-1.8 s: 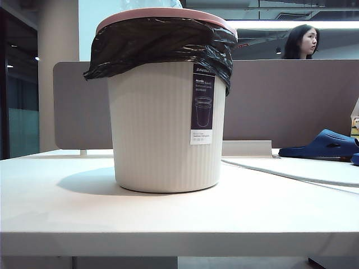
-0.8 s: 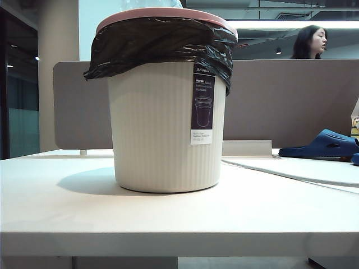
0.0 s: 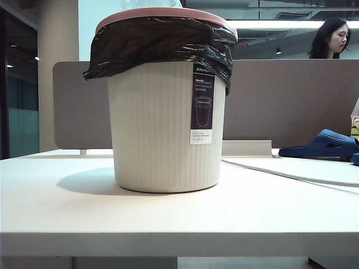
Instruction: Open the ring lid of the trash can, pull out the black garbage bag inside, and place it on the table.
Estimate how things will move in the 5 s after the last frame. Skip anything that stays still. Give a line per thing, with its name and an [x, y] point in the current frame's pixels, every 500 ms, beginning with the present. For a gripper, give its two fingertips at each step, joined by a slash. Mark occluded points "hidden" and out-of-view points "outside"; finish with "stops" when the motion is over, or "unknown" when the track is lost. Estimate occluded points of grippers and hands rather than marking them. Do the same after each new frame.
pink ring lid: [167, 30] [167, 30] [167, 30] [167, 30] [167, 30] [167, 30] [167, 29] [166, 27] [166, 20] [166, 14] [165, 12]
right gripper: outside outside outside [185, 8]/[187, 10] [201, 19]/[204, 20] [210, 23]/[211, 25] [206, 17]/[213, 25] [197, 5]/[211, 21] outside outside outside

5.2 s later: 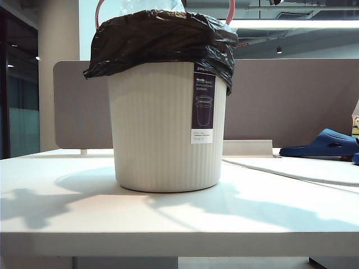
pink ring lid: [165, 12] [165, 10] [157, 5] [148, 2] [140, 2] [132, 6] [123, 17] [118, 27] stops

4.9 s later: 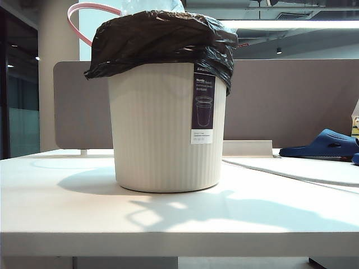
left gripper: outside outside outside outside outside outside outside [48, 0]/[31, 12] [63, 22]/[53, 46] [77, 44]/[72, 74] [83, 46]/[79, 83]

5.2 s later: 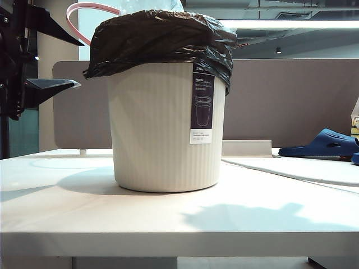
black garbage bag: [163, 49] [163, 49] [163, 49] [163, 49] [163, 49] [164, 48] [164, 47] [165, 46] [165, 44] [165, 42] [165, 38]
left gripper: [85, 45]/[81, 85] [89, 42]/[85, 82] [93, 35]/[89, 74] [99, 41]/[95, 79] [100, 38]/[97, 70] [101, 46]/[100, 61] [102, 46]/[102, 51] [104, 38]/[104, 41] [99, 20]/[99, 23] [93, 3]/[93, 4] outside

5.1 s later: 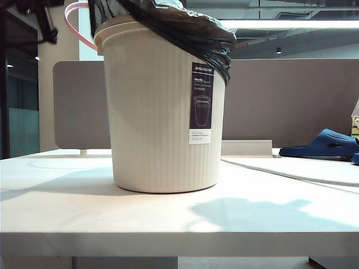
right gripper: outside [232, 18]/[245, 30] [234, 35]/[243, 58] [233, 52]/[237, 84] [228, 53]/[229, 84] [228, 50]/[228, 81] [228, 51]/[227, 82] [226, 55]/[225, 87] [224, 56]/[223, 87] [223, 57]/[221, 82] [221, 67]/[221, 71]

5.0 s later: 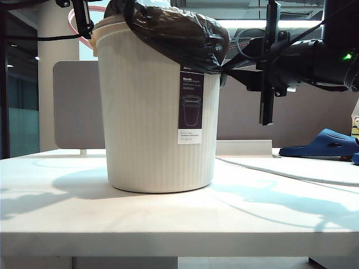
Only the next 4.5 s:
black garbage bag: [167, 36] [173, 35] [180, 31] [177, 21] [177, 14] [179, 14] [182, 16] [184, 18] stops
white ribbed trash can: [159, 103] [160, 103] [160, 103] [162, 102] [167, 101] stops
right gripper: [220, 68]/[220, 70] [236, 67]/[236, 70] [259, 56]/[259, 58] [249, 12]/[249, 13] outside [231, 0]/[231, 0] [240, 0]/[240, 4] [254, 0]/[256, 14] [239, 0]/[248, 23] [234, 0]/[241, 13]

